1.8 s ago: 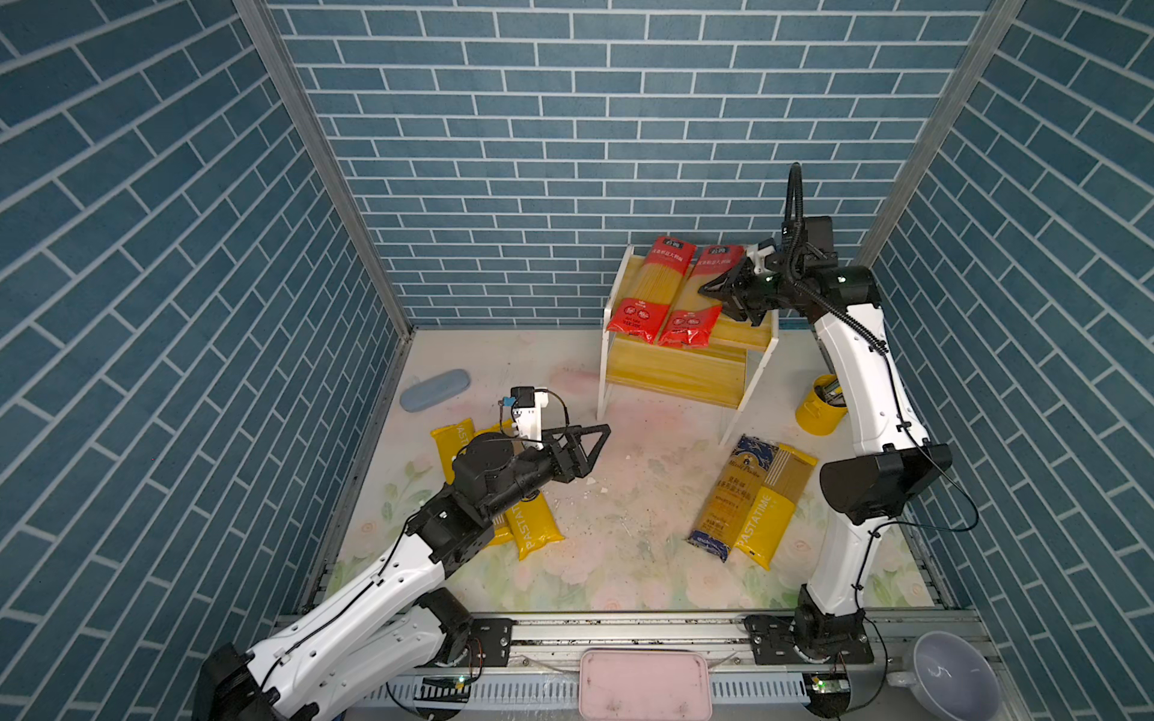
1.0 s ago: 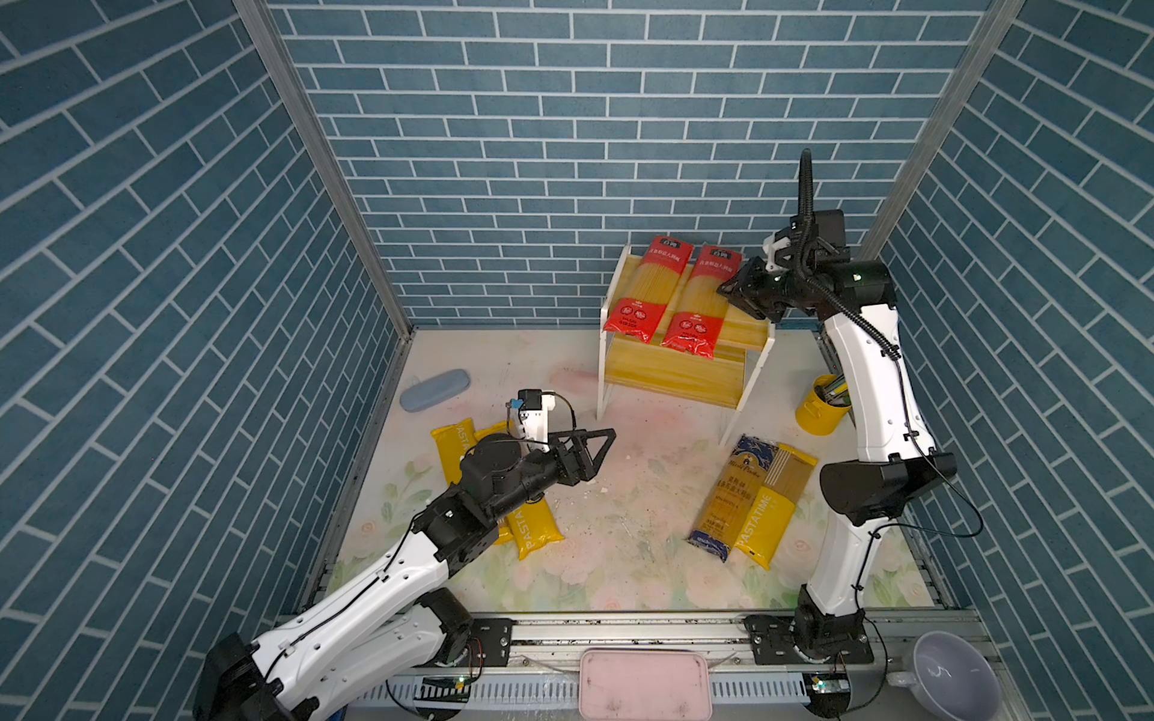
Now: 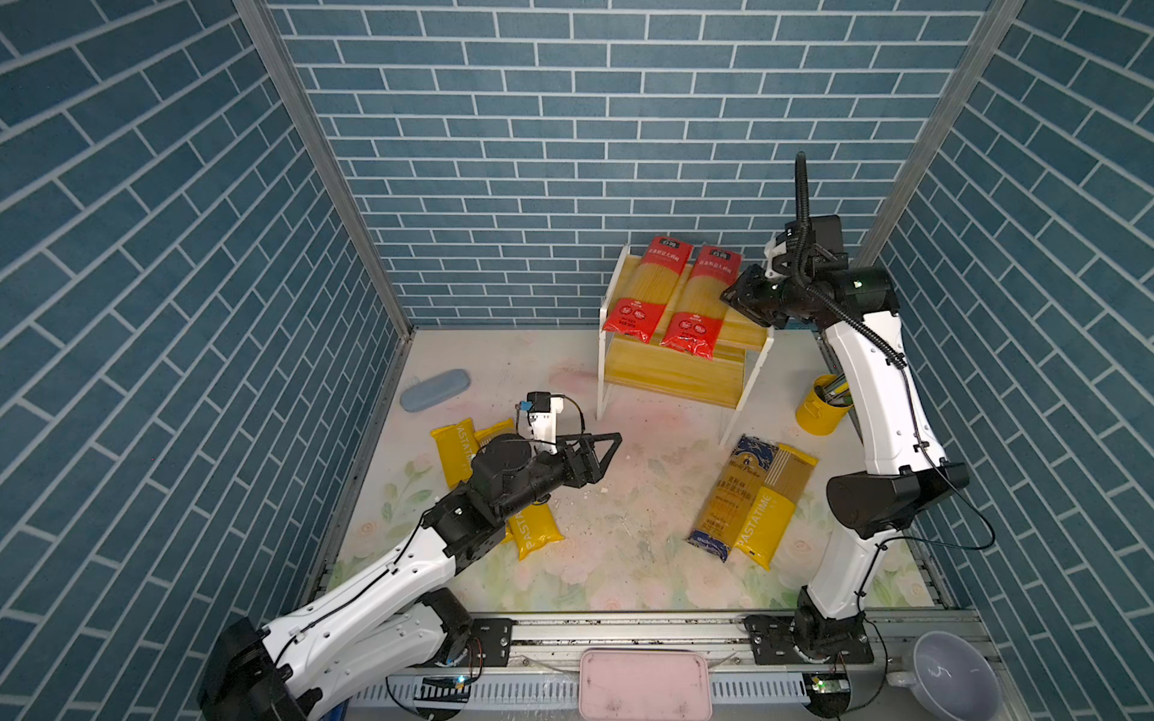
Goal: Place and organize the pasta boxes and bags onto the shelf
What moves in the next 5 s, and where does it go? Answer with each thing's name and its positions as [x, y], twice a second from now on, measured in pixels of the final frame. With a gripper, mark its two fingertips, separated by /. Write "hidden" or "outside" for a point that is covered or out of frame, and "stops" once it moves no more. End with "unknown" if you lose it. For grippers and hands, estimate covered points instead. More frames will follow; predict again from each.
robot's left gripper: [594, 437]/[620, 438] [596, 439]/[623, 441] [591, 440]/[619, 442] [559, 443]/[595, 445] [600, 464]/[636, 474] [642, 472]/[677, 491] [667, 480]/[702, 496] [683, 498]/[717, 508] [696, 504]/[728, 512] stops
robot's right gripper: [721, 296]/[734, 305] [701, 297]/[712, 304] [698, 296]/[711, 303] [677, 350]/[691, 352] [689, 432]/[701, 434] [706, 502]/[716, 508] [732, 507]/[743, 516] [729, 501]/[742, 515] [720, 496]/[732, 507] stops

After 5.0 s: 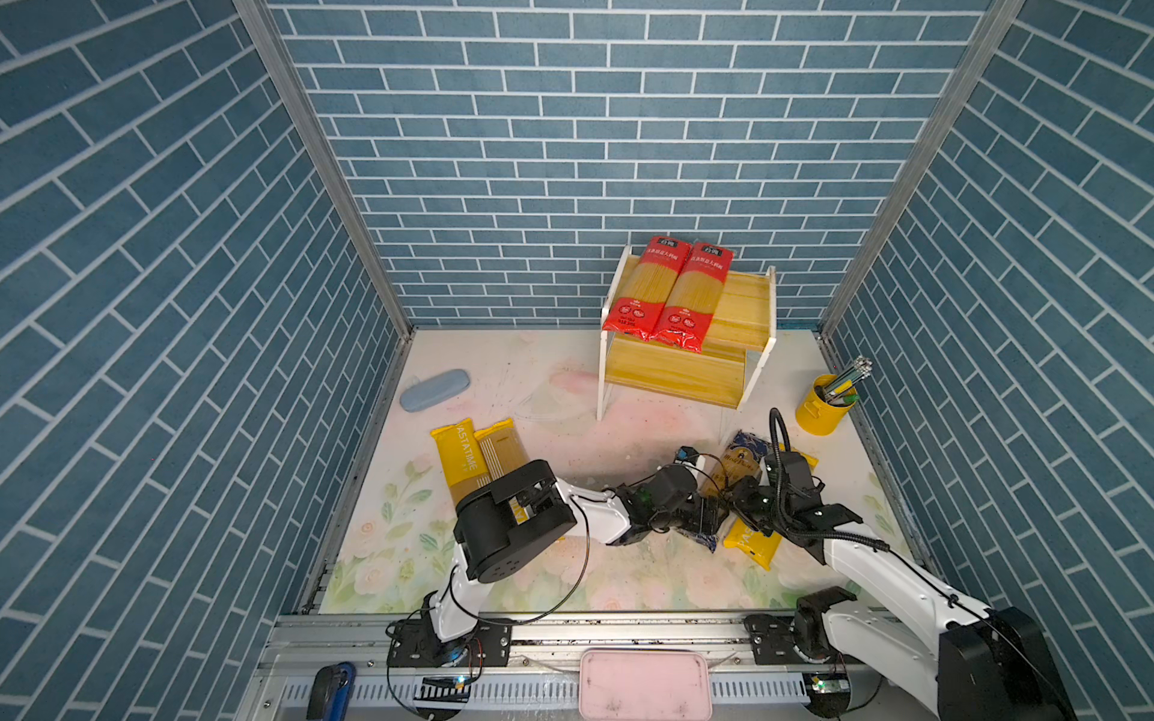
blue-ended spaghetti bag: [725, 488] [727, 490] [722, 489] [722, 489] [732, 488] [747, 476] [770, 429] [779, 409] [769, 377] [751, 310] [747, 298]
robot's left gripper: [697, 504]/[728, 513] [687, 499]/[720, 507] [691, 497]/[724, 505] [691, 495]/[722, 503] [679, 482]/[711, 489] [675, 469]/[706, 476] [670, 466]/[701, 474] [669, 467]/[700, 476] [665, 469]/[697, 477] stops
robot's right gripper: [720, 494]/[729, 503] [723, 495]/[744, 513] [721, 487]/[734, 501] [723, 486]/[727, 490] [732, 496]/[734, 499] [748, 471]/[750, 474] [771, 424]/[775, 426] [784, 403]/[788, 405] [776, 376]/[779, 378] [758, 304]/[760, 306] [748, 289]/[751, 292]

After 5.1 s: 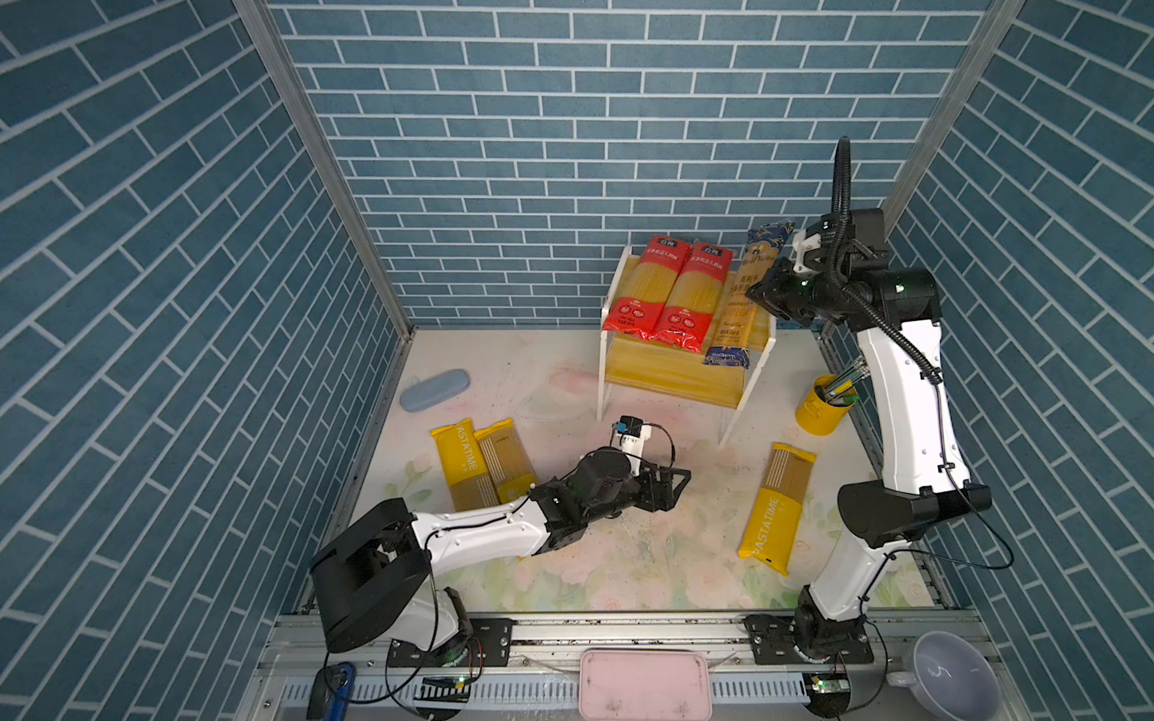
robot's left gripper: [658, 467]/[689, 475] [659, 471]/[690, 478] [660, 475]/[692, 482] [661, 475]/[692, 483] [664, 477]/[695, 485] [665, 478]/[696, 486] [652, 474]/[686, 484] [557, 445]/[598, 445] [492, 486]/[531, 472] [491, 510]/[528, 492] [494, 507]/[530, 489]
robot's right gripper: [750, 292]/[753, 294] [754, 295]/[757, 297] [751, 295]/[760, 300] [756, 305]/[768, 310] [743, 306]/[755, 310] [736, 298]/[747, 302] [756, 306]/[765, 308] [665, 383]/[672, 381] [591, 452]/[598, 450] [575, 492]/[583, 490] [560, 514]/[575, 512]

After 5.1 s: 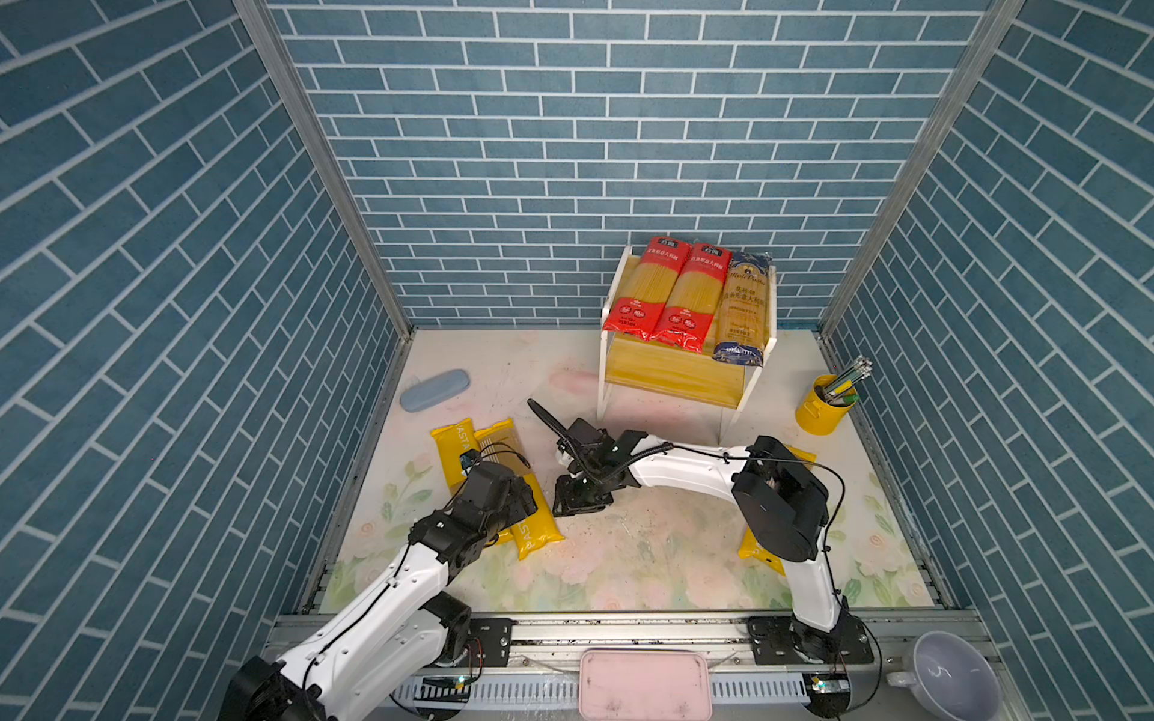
yellow spaghetti bag: [517, 488] [517, 488] [521, 488] [548, 489] [588, 494] [590, 496] [589, 495] [588, 492] [594, 496] [605, 493] [618, 474]
robot's left gripper: [495, 508]/[530, 490] [497, 510]/[531, 492] [500, 509]/[533, 491] [504, 506]/[536, 488] [526, 507]/[559, 494] [550, 507]/[580, 498] [563, 508]/[587, 502] [575, 503]/[594, 497] [568, 500]/[592, 493] [552, 473]/[578, 464] [566, 466]/[591, 456]
robot's right gripper: [554, 514]/[570, 512] [540, 517]/[555, 516] [544, 517]/[546, 517] [579, 514]/[580, 514] [616, 528]/[624, 530] [610, 503]/[625, 508] [602, 504]/[617, 510] [594, 503]/[602, 507] [594, 505]/[595, 506] [608, 504]/[608, 504] [619, 480]/[619, 481]

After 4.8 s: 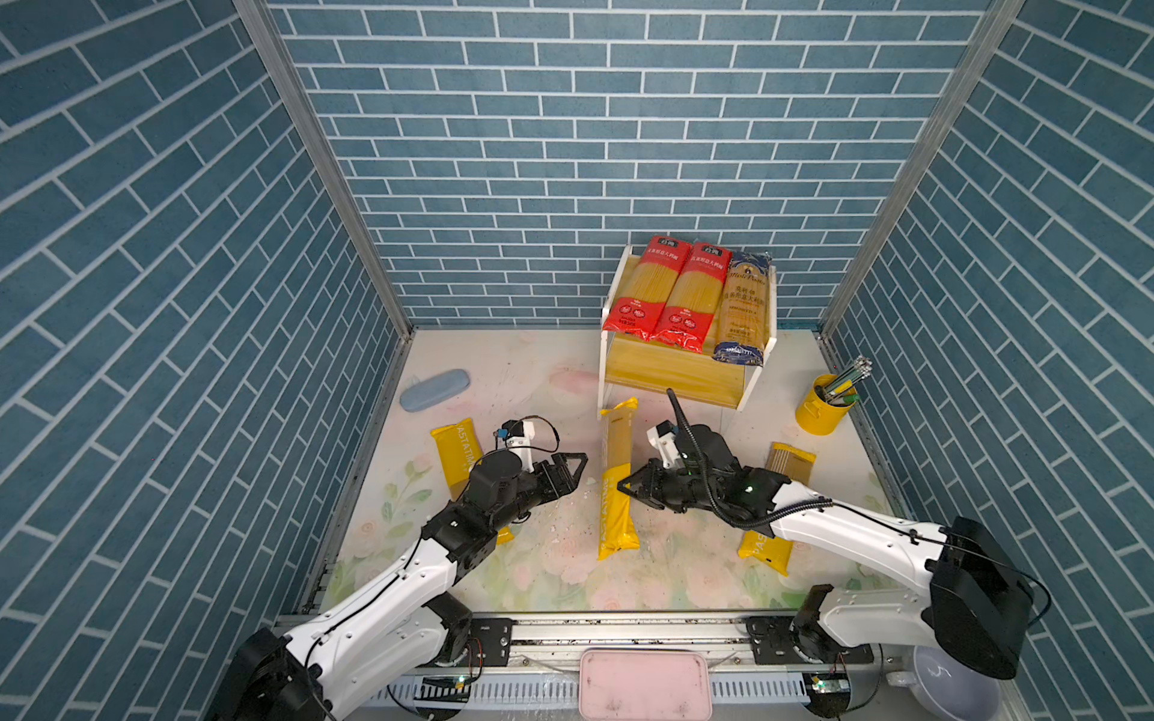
yellow spaghetti bag: [618, 479] [618, 463] [637, 431] [653, 402] [667, 401] [667, 398] [663, 390] [658, 383] [651, 367] [644, 347] [642, 341]
robot's left gripper: [561, 468]/[586, 458] [573, 463]/[597, 454] [574, 459]/[598, 450] [587, 453]/[610, 443] [607, 447]/[628, 436] [636, 443]/[655, 435] [642, 438]/[652, 432] [634, 422]/[641, 418] [625, 402]/[631, 398] [620, 386]/[625, 381] [619, 380]/[626, 373]
robot's right gripper: [619, 487]/[619, 487] [620, 474]/[621, 474] [638, 443]/[639, 443] [650, 417]/[651, 418] [673, 424]/[674, 425] [669, 422]/[670, 422] [659, 408]/[663, 413] [655, 406]/[662, 414] [645, 417]/[653, 425] [654, 445]/[662, 453] [653, 447]/[661, 454]

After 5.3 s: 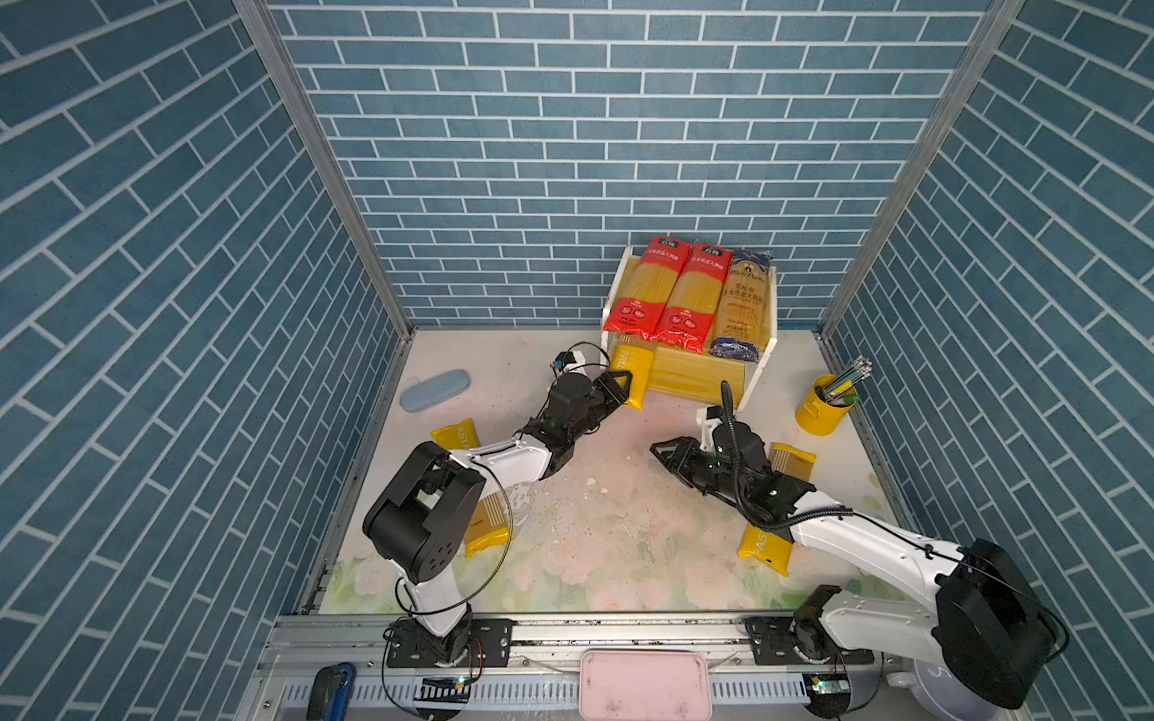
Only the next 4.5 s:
robot's left gripper: [617, 384]/[629, 373] [611, 389]/[629, 375] [594, 405]/[621, 393] [536, 438]/[575, 429] [451, 515]/[486, 483] [467, 518]/[497, 489] [506, 517]/[539, 494] [462, 523]/[491, 492] [469, 527]/[498, 498] [471, 525]/[499, 497]
robot's right gripper: [652, 447]/[660, 454] [649, 451]/[657, 458] [643, 444]/[651, 451] [627, 435]/[635, 441] [603, 465]/[613, 467] [603, 480]/[613, 482] [585, 481]/[595, 481] [539, 497]/[553, 490] [521, 491]/[535, 483] [528, 496]/[539, 490]

